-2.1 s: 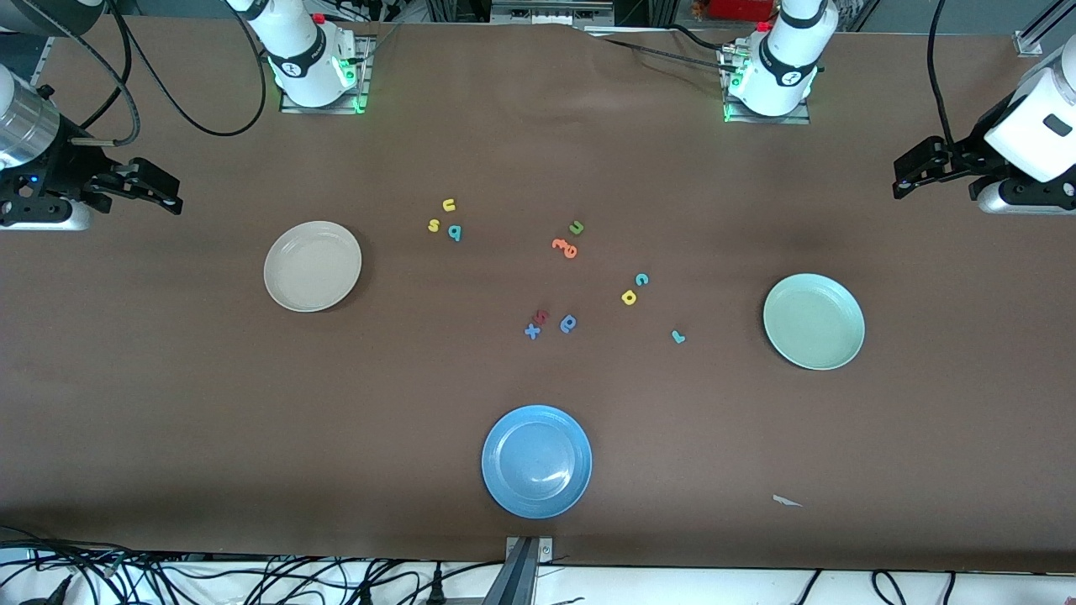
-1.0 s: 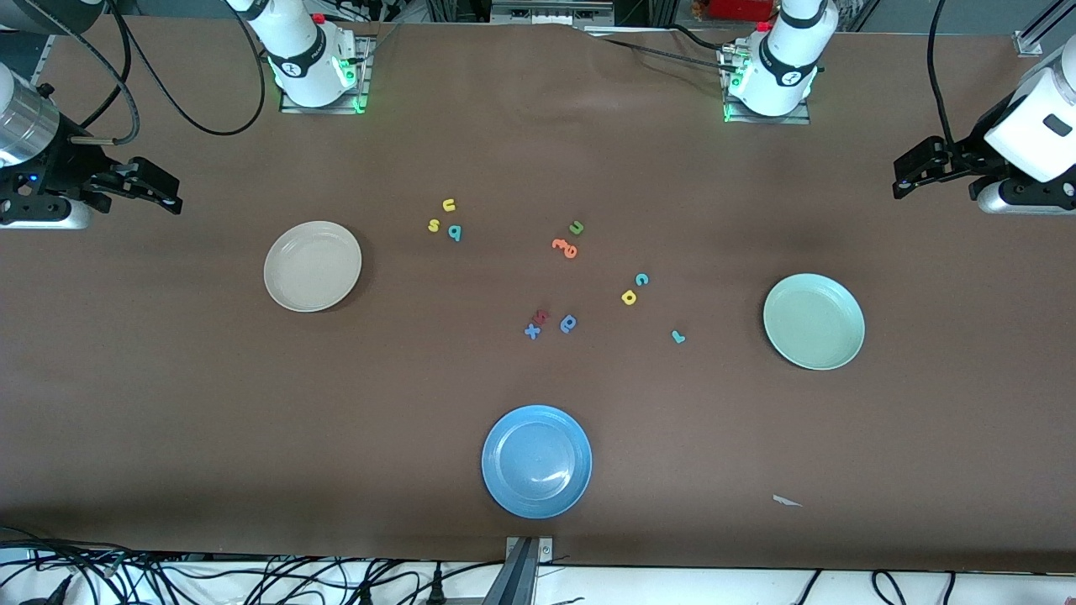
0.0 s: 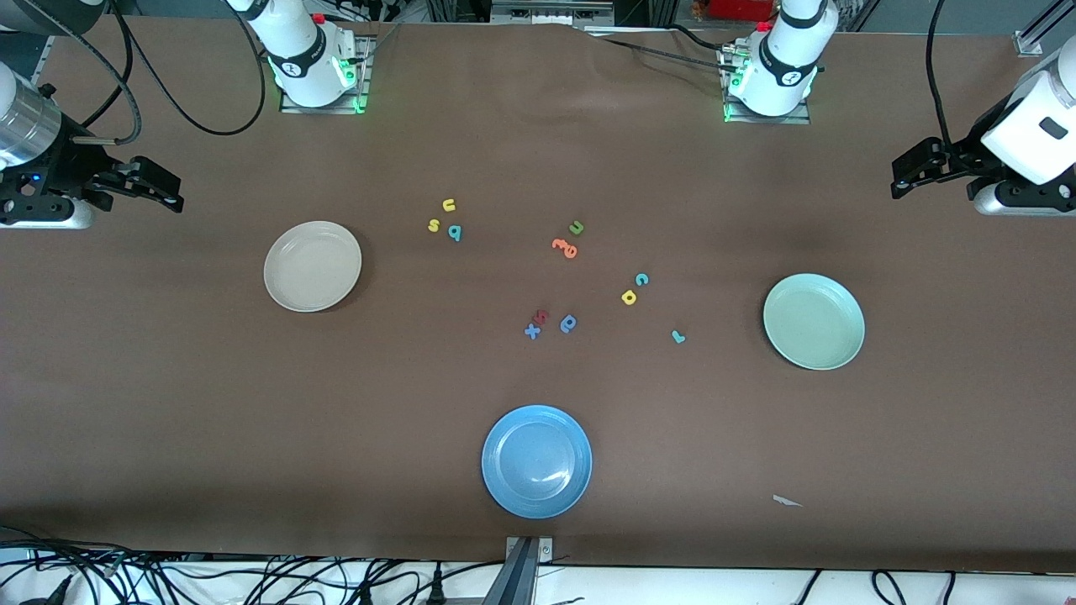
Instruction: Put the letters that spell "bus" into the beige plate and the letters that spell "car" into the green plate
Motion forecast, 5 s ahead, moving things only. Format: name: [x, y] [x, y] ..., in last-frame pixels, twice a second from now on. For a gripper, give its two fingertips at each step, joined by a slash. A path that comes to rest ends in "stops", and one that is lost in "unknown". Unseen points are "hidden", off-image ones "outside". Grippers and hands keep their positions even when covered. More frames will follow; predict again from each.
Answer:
robot's left gripper: [893, 193]/[963, 194] [850, 211]/[914, 216] [799, 254]/[858, 253] [707, 313]/[757, 306] [664, 344]/[706, 331] [665, 352]/[705, 340] [658, 349]/[697, 336] [661, 346]/[692, 336] [662, 343]/[689, 333] [666, 341]/[681, 336] [668, 340]/[677, 337]
robot's right gripper: [115, 206]/[179, 207] [116, 206]/[180, 207] [132, 219]/[194, 219] [144, 226]/[206, 226] [198, 279]/[252, 284] [287, 294]/[338, 302] [379, 286]/[423, 295] [397, 258]/[438, 265] [406, 232]/[445, 238] [404, 221]/[443, 226] [411, 220]/[444, 223]

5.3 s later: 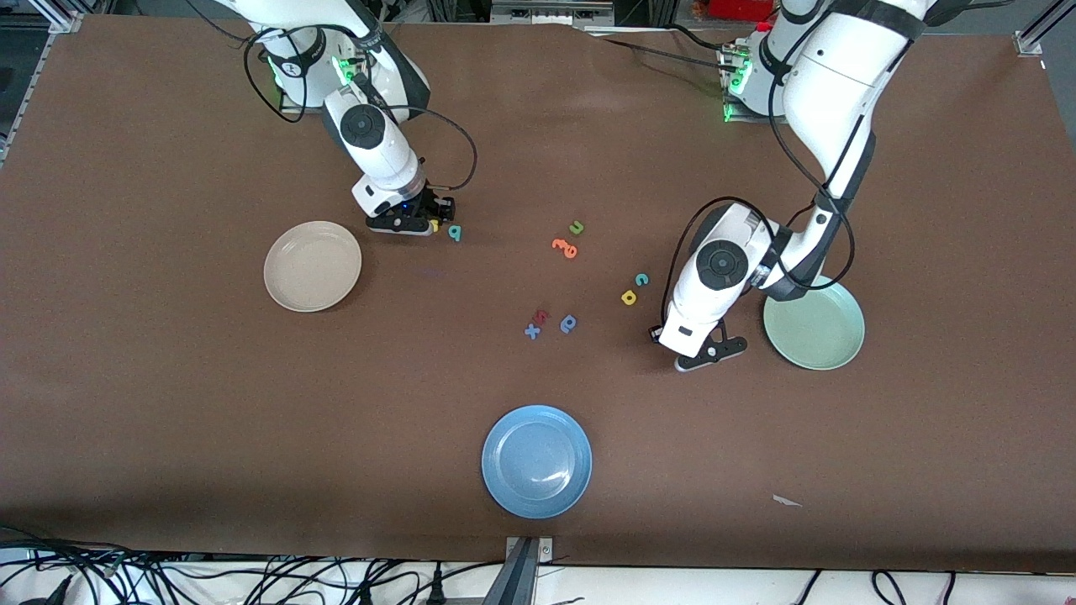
teal letter b: [454, 232] [454, 232] [454, 232] [454, 232] [459, 243] [464, 253] stops
robot's left gripper: [670, 340]/[678, 337] [713, 333]/[722, 331] [784, 327]/[794, 328] [802, 311]/[811, 312] [803, 302]/[829, 306] [712, 294]/[756, 292] [626, 285]/[670, 281] [614, 295]/[656, 290] [605, 292]/[644, 288] [610, 292]/[639, 289] [614, 293]/[635, 291]
robot's right gripper: [425, 221]/[441, 222] [430, 221]/[434, 221] [422, 220]/[440, 221] [412, 219]/[450, 221] [411, 223]/[449, 225] [402, 229]/[441, 232] [407, 230]/[439, 232] [419, 232]/[434, 233] [420, 232]/[432, 233] [391, 230]/[404, 231] [333, 251]/[347, 249]

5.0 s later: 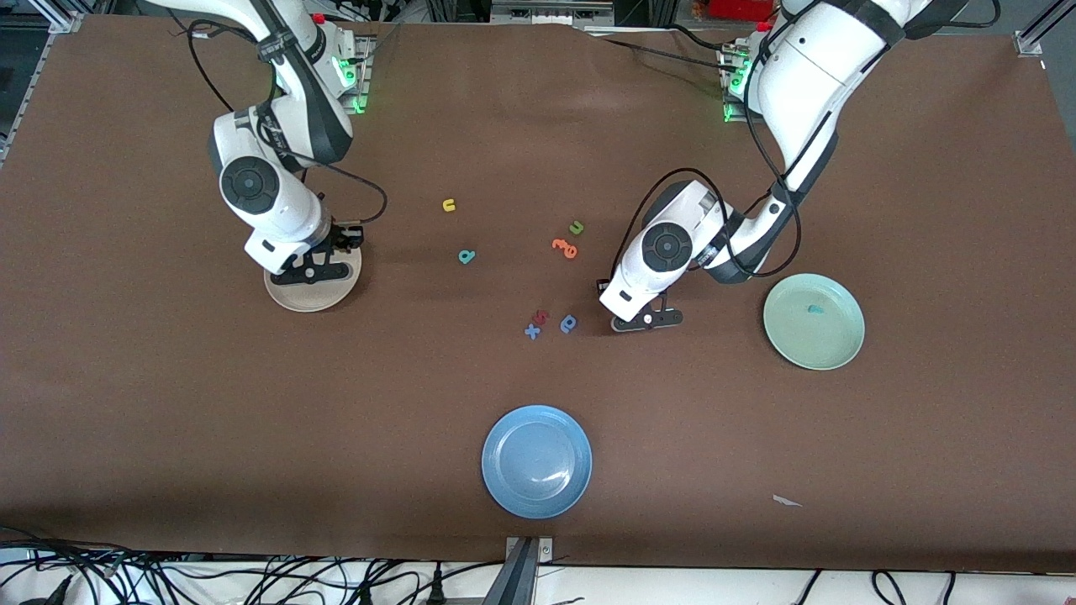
yellow letter u: [449, 205] [449, 205] [449, 205] [449, 205] hidden [449, 205] hidden hidden hidden hidden [344, 255]
robot's left gripper: [614, 293]/[635, 291] [619, 300]/[639, 297] [619, 301]/[639, 298] [618, 300]/[637, 297] [620, 299]/[633, 297] [635, 298]/[649, 296] [717, 311]/[732, 312] [790, 317]/[805, 320] [804, 311]/[819, 313] [786, 303]/[826, 309] [694, 285]/[739, 283]
robot's right gripper: [334, 250]/[348, 249] [328, 268]/[343, 266] [337, 257]/[380, 259] [406, 227]/[447, 233] [421, 212]/[459, 217] [428, 203]/[466, 207] [442, 206]/[460, 207] [441, 207]/[455, 208] [378, 225]/[395, 225] [321, 249]/[338, 246] [324, 254]/[347, 251]

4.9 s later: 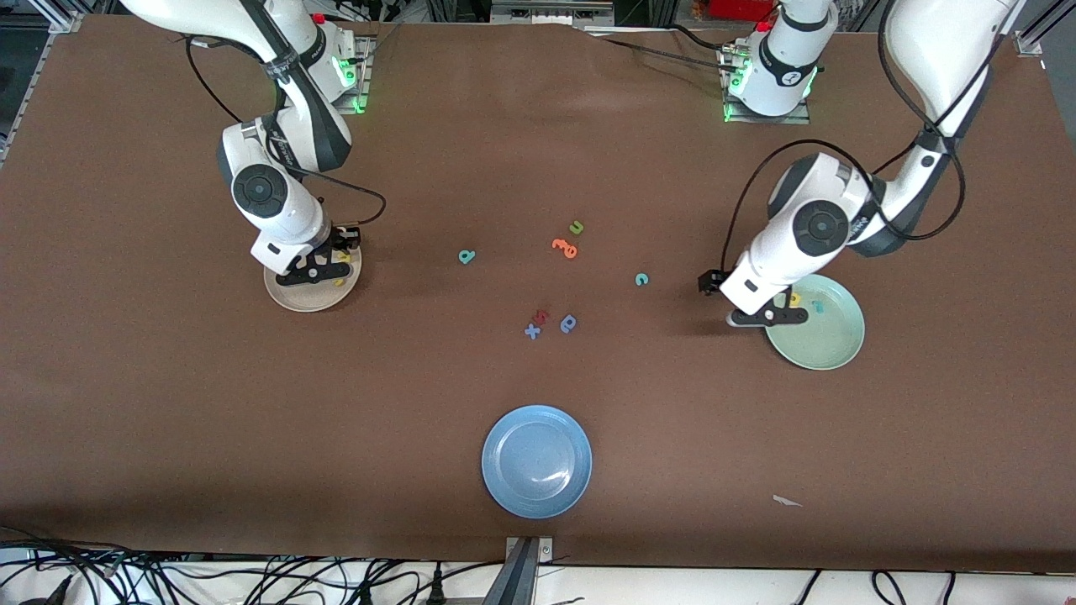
teal letter b: [466, 255] [466, 255] [466, 255] hidden hidden hidden hidden hidden [323, 284] stops
teal letter c: [641, 279] [641, 279] hidden hidden hidden hidden hidden hidden [810, 355] stops
robot's left gripper: [709, 291]/[754, 290] [630, 266]/[673, 264] [627, 271]/[667, 271] [626, 275]/[658, 275] [631, 277]/[647, 277] [643, 281]/[655, 281] [721, 303]/[735, 305] [798, 311]/[817, 318] [813, 314]/[863, 320] [828, 312]/[877, 316] [859, 284]/[916, 286]
robot's right gripper: [326, 254]/[345, 251] [345, 245]/[388, 245] [417, 240]/[458, 244] [451, 249]/[490, 255] [457, 253]/[483, 256] [464, 255]/[478, 256] [391, 266]/[407, 266] [320, 270]/[336, 267] [300, 267]/[338, 261] [258, 277]/[310, 274] [197, 271]/[256, 275]

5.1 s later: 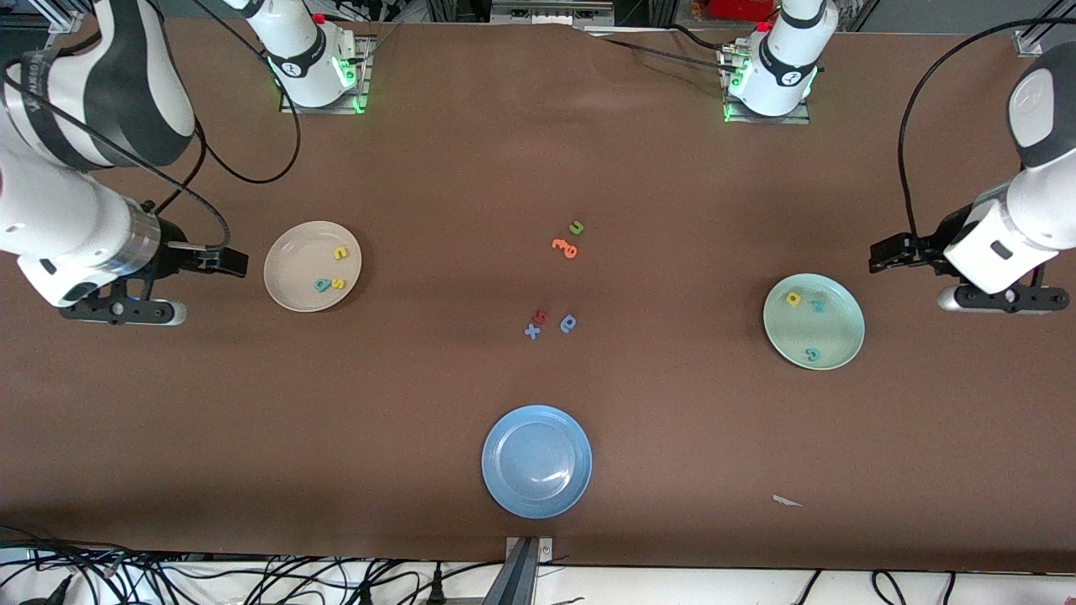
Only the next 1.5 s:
robot's left gripper: [871, 267]/[930, 268] [880, 237]/[942, 240] stops
robot's right gripper: [181, 267]/[241, 271] [135, 243]/[198, 247] [130, 219]/[191, 225] [136, 221]/[198, 226]

